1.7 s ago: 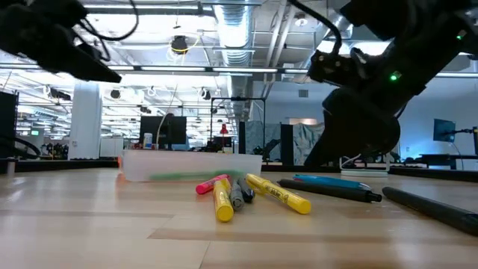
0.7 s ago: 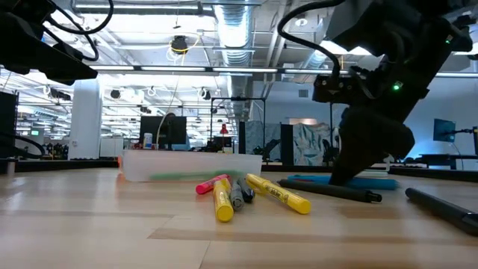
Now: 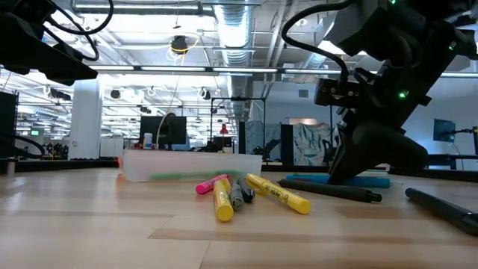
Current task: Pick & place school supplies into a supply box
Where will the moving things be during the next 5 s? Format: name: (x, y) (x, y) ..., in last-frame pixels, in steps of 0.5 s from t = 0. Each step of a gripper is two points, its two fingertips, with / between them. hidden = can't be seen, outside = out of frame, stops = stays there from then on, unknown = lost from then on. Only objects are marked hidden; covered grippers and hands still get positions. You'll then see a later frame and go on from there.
blue pen: (338, 181) (339, 181) (339, 181) (339, 181) (339, 181) (339, 181) (326, 169) (283, 131) (238, 106) (218, 116) (206, 123)
robot's left gripper: (96, 73)/(77, 66) (96, 73)/(77, 66) (96, 74)/(77, 66) (94, 89)/(76, 82) (95, 85)/(76, 78) (96, 80)/(77, 73) (96, 80)/(77, 73) (96, 80)/(77, 73) (97, 79)/(78, 72) (98, 70)/(79, 61) (98, 70)/(79, 61)
robot's right gripper: (334, 184)/(333, 182) (333, 180)/(332, 178) (333, 184)/(332, 181) (333, 184)/(332, 182) (333, 184)/(332, 182) (333, 184)/(332, 182) (321, 172)/(320, 169) (277, 134)/(277, 132) (224, 97)/(224, 95) (210, 88)/(210, 87) (200, 129)/(201, 128)

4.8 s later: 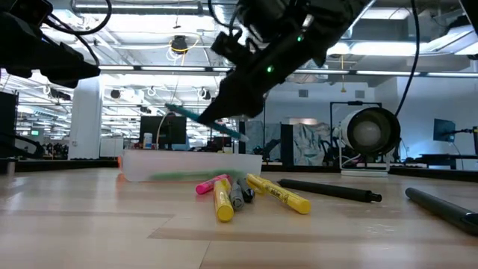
plain yellow highlighter: (223, 200) (223, 200) (223, 200) (223, 200) (223, 200) (223, 200) (223, 200) (221, 201) (200, 201) (125, 199) (98, 195)
gray marker: (236, 195) (236, 195) (236, 195) (236, 195) (236, 195) (236, 195) (236, 195) (236, 195) (234, 195) (223, 195) (217, 196)
robot's left gripper: (98, 70)/(79, 61) (98, 70)/(79, 62) (98, 70)/(79, 61) (98, 56)/(75, 46) (102, 43)/(72, 33) (176, 74)/(157, 81) (230, 143)/(215, 153) (246, 157)/(222, 167) (224, 194)/(194, 203) (119, 205)/(59, 213) (101, 206)/(69, 215)
robot's right gripper: (199, 121)/(200, 120) (201, 128)/(202, 127) (202, 124)/(205, 120) (251, 112)/(250, 107) (299, 131)/(299, 125) (328, 140)/(328, 132) (367, 120)/(367, 112) (374, 110)/(374, 103) (373, 111)/(373, 104) (370, 110)/(370, 103) (367, 110)/(368, 102)

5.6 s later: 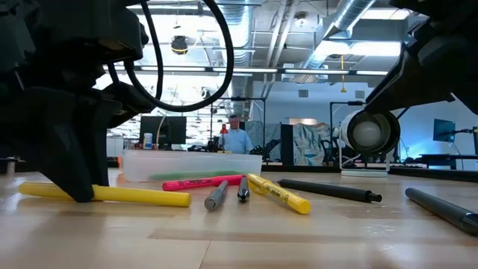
plain yellow highlighter: (104, 194) (107, 194) (107, 194) (105, 193) (105, 192) (111, 188) (117, 184) (135, 158) (172, 116) (196, 121) (196, 141)
robot's left gripper: (94, 208)/(87, 211) (99, 207)/(91, 211) (100, 207)/(76, 217) (74, 213)/(38, 225) (62, 203)/(37, 210) (73, 198)/(63, 202) (91, 189)/(82, 193) (110, 168)/(104, 172) (147, 121)/(144, 123) (181, 126)/(181, 129) (179, 134)/(179, 138)

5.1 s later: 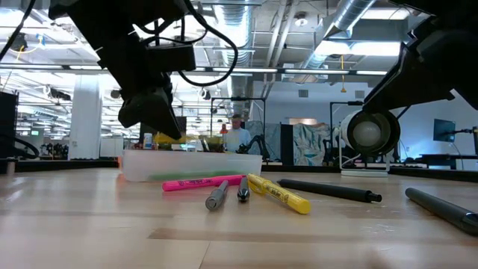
black click pen: (329, 191) (329, 191) (329, 191) (329, 191) (329, 189) (328, 187) (323, 184) (318, 180) (312, 172) (303, 166) (265, 142)
robot's left gripper: (179, 132)/(179, 137) (177, 121)/(176, 131) (129, 83)/(121, 91) (87, 51)/(75, 55) (86, 50)/(74, 54) (86, 52)/(74, 55) (73, 52)/(58, 54) (67, 49)/(49, 50) stops
robot's right gripper: (365, 109)/(366, 103) (352, 114)/(353, 108) (310, 139)/(312, 138) (306, 152)/(312, 153) (310, 189)/(316, 188) (328, 202)/(329, 198) (328, 198)/(328, 197) (311, 179)/(311, 178) (311, 173)/(311, 172) (305, 168)/(305, 167) (264, 131)/(264, 130)

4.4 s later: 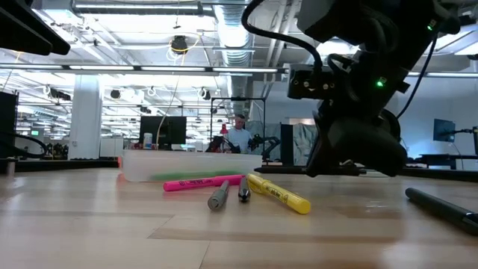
black click pen: (311, 170) (272, 147) (234, 123) (208, 108) (203, 105) (197, 110) (192, 138) (196, 142) hidden hidden hidden
robot's left gripper: (67, 49)/(49, 50) (66, 50)/(49, 51) (51, 46)/(29, 45) (43, 43)/(18, 41) (44, 42)/(20, 39) (46, 40)/(23, 37) (47, 45)/(25, 44) (49, 43)/(28, 43) (52, 40)/(32, 38) (81, 42)/(71, 41) (153, 111)/(145, 120)
robot's right gripper: (309, 172)/(309, 171) (273, 138)/(273, 137) (226, 115)/(226, 114) (212, 110)/(212, 109) (197, 102)/(197, 102) (197, 106)/(197, 106) (192, 138)/(193, 138) (193, 140)/(195, 138) (196, 110)/(199, 105) (238, 111)/(239, 106) (280, 112)/(281, 105)

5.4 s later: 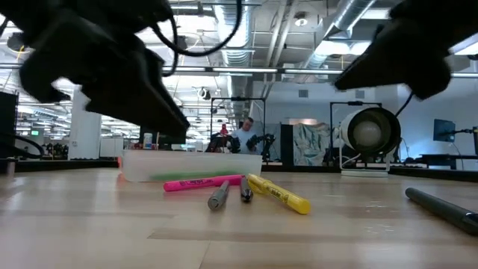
pink highlighter: (205, 182) (205, 182) (212, 182) (218, 182) (218, 182) (216, 182) (223, 174) (221, 156) (211, 134) (202, 112) (184, 123)
gray marker: (219, 196) (219, 196) (217, 196) (205, 196) (198, 197) stops
yellow highlighter with black lettering: (278, 194) (278, 194) (281, 194) (293, 197) (301, 198) stops
robot's left gripper: (188, 127)/(184, 134) (211, 146)/(212, 150) (214, 181)/(214, 188) (205, 189)/(205, 194) (201, 190)/(201, 192) (201, 187)/(201, 188) (215, 173)/(215, 173) (217, 170)/(217, 171) (220, 149)/(220, 150) (195, 113)/(195, 113) (176, 124)/(176, 125)
robot's right gripper: (336, 86)/(340, 79) (386, 57)/(387, 55) (387, 64)/(388, 62) (386, 65)/(388, 63) stops

